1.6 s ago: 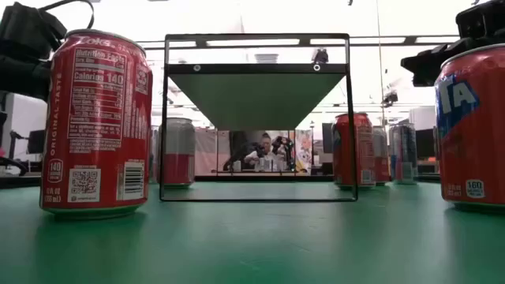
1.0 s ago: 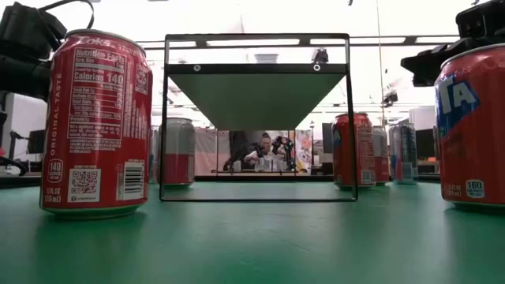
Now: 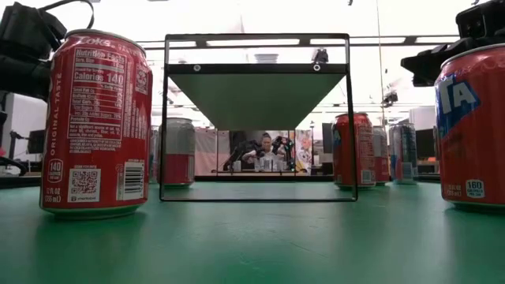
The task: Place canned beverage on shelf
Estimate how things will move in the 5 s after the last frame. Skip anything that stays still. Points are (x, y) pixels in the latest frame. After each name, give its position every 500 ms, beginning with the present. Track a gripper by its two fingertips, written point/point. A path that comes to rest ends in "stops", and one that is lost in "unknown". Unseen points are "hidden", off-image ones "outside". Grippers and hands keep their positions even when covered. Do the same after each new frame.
robot's left gripper: (143, 106)/(143, 106) (143, 106)/(143, 106) (143, 105)/(143, 105) (147, 73)/(147, 72) (145, 56)/(145, 56) (148, 29)/(148, 29) (151, 62)/(151, 62) (168, 75)/(168, 75) (173, 82)/(173, 82) (167, 99)/(165, 97) (174, 112)/(169, 115)
robot's right gripper: (401, 78)/(401, 78) (401, 78)/(401, 78) (401, 78)/(401, 78) (393, 63)/(393, 63) (393, 39)/(392, 39) (392, 37)/(391, 37) (384, 48)/(384, 48) (374, 29)/(374, 30) (357, 11)/(357, 11) stops

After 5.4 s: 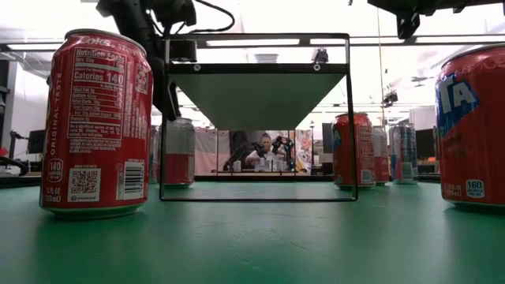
silver and pink beverage can: (177, 152) (177, 152) (173, 152) (167, 132) (183, 94) (206, 53) (226, 22) (235, 31) (244, 40) (243, 45) (242, 47)
robot's left gripper: (179, 115)/(174, 118) (181, 125)/(176, 130) (179, 130)/(174, 135) (170, 115)/(165, 118) (174, 59)/(169, 55) (196, 20)/(193, 10) (225, 16)/(216, 5) (241, 15)/(224, 8) (240, 29)/(236, 23) (239, 35)/(235, 30) (239, 36)/(235, 31)

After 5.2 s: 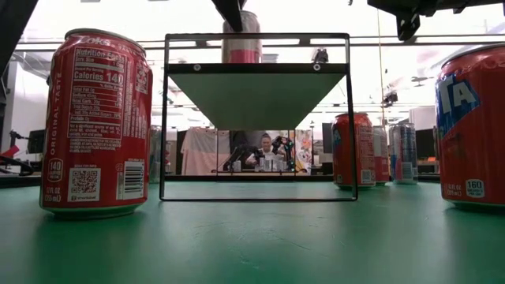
robot's left gripper: (239, 36)/(235, 30) (237, 36)/(233, 30) (237, 37)/(233, 30) (237, 37)/(233, 30) (236, 31)/(233, 23) outside outside (179, 19)/(174, 11) (186, 12)/(186, 10) (185, 10)/(185, 10) outside
robot's right gripper: (357, 12)/(357, 12) (357, 13)/(357, 13) (357, 13)/(357, 13) (357, 13)/(357, 13) (357, 13)/(357, 13) (357, 13)/(357, 13) (346, 35)/(346, 36) (308, 29)/(308, 29) (274, 14)/(274, 15) (265, 26)/(265, 26) (252, 44)/(252, 45)

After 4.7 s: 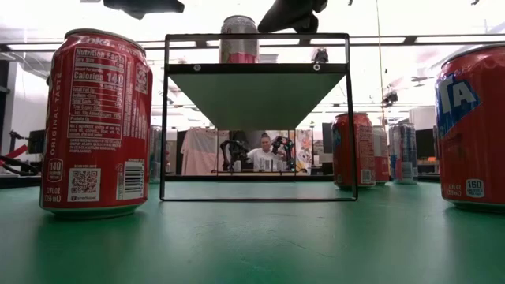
silver and pink beverage can: (239, 51) (239, 51) (239, 51) (239, 52) (238, 54) (238, 60) (238, 64) (238, 68) (238, 70) stops
robot's left gripper: (180, 7)/(180, 7) outside outside outside stops
robot's right gripper: (259, 33)/(259, 34) (252, 46)/(253, 46) (246, 40)/(246, 40) (235, 48)/(236, 48) (236, 53)/(237, 53) (233, 53)/(233, 53) (230, 54)/(230, 55) (225, 61)/(225, 61) (239, 72)/(239, 72) (240, 74)/(241, 74) (239, 76)/(239, 77)

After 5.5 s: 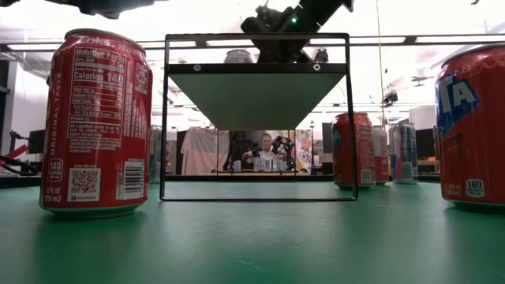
robot's right gripper: (253, 82)/(254, 82) (252, 82)/(253, 82) (244, 88)/(244, 88) (232, 78)/(232, 78) (231, 79)/(232, 79) (233, 86)/(234, 86) (237, 89)/(238, 89) (239, 91)/(239, 91) (226, 73)/(226, 73) (230, 49)/(230, 49) (242, 61)/(242, 61)

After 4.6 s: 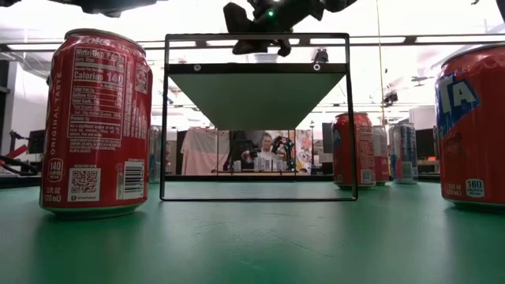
robot's left gripper: outside outside outside outside outside (158, 13)/(158, 13) (172, 14)/(172, 14) (183, 18)/(183, 18) (199, 47)/(199, 47) (220, 72)/(220, 72) (225, 81)/(225, 81)
robot's right gripper: (234, 52)/(235, 53) (242, 61)/(242, 61) (241, 61)/(241, 61) (239, 59)/(239, 59) (241, 20)/(241, 20) (264, 21)/(265, 21) (283, 28)/(283, 28) (286, 28)/(286, 28) (275, 66)/(275, 66) (248, 76)/(248, 76) (249, 82)/(249, 82)

